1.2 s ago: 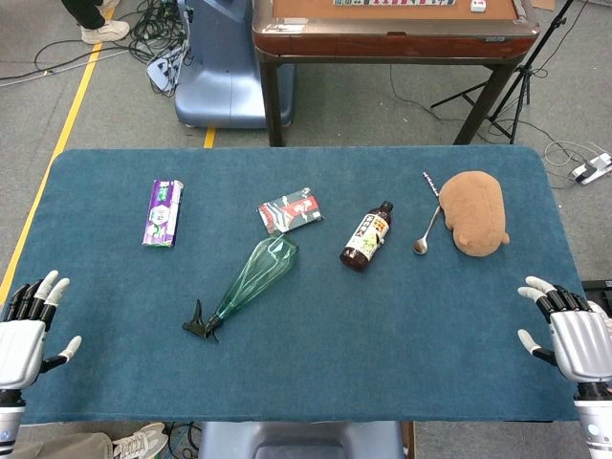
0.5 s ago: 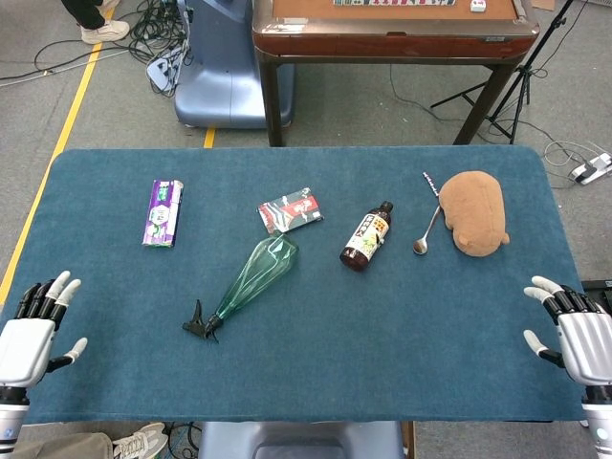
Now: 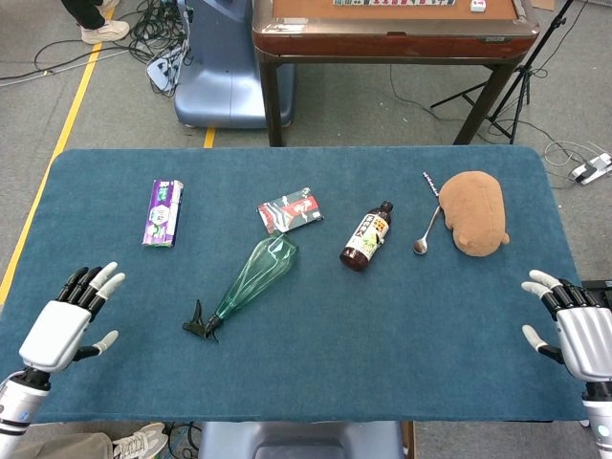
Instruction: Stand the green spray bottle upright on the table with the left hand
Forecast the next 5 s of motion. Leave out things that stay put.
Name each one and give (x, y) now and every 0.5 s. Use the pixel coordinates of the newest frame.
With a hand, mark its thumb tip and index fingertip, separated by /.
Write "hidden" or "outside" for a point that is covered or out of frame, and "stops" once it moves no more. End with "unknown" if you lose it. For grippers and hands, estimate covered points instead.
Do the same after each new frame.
green spray bottle: (248, 284) (248, 284) (248, 284) (248, 284) (248, 284) (242, 286) (220, 287) (199, 285) stops
left robot hand: (116, 333)/(123, 275) (168, 327)/(197, 279) (225, 319)/(262, 277) (261, 316)/(303, 276) (281, 310)/(317, 278) (274, 297)/(305, 267) (242, 281)/(263, 246) (214, 268)/(232, 232) (205, 267)/(229, 240) (184, 288)/(204, 275) (188, 309)/(214, 299)

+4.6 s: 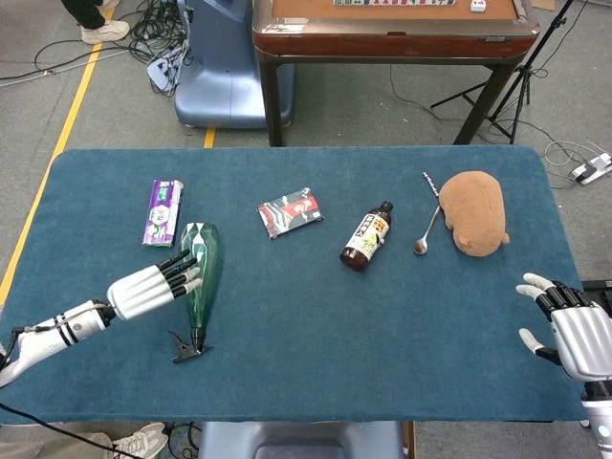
green spray bottle: (199, 285) (199, 285) (199, 285) (199, 286) (204, 288) (220, 288) (224, 269) (221, 257) (216, 253) stops
left robot hand: (182, 295)/(201, 282) (190, 313)/(217, 304) (194, 316)/(228, 306) (194, 315)/(218, 308) (204, 314)/(224, 304) (220, 308)/(233, 286) (217, 281)/(228, 250) (216, 262)/(217, 232) (214, 256)/(210, 221) (211, 265)/(206, 214) (200, 277)/(191, 218)
right robot hand: (521, 331)/(517, 288) (524, 332)/(520, 289) (526, 332)/(522, 289) (524, 331)/(521, 288) (526, 332)/(523, 289) (529, 333)/(526, 290) (532, 335)/(530, 292) (533, 334)/(531, 291) stops

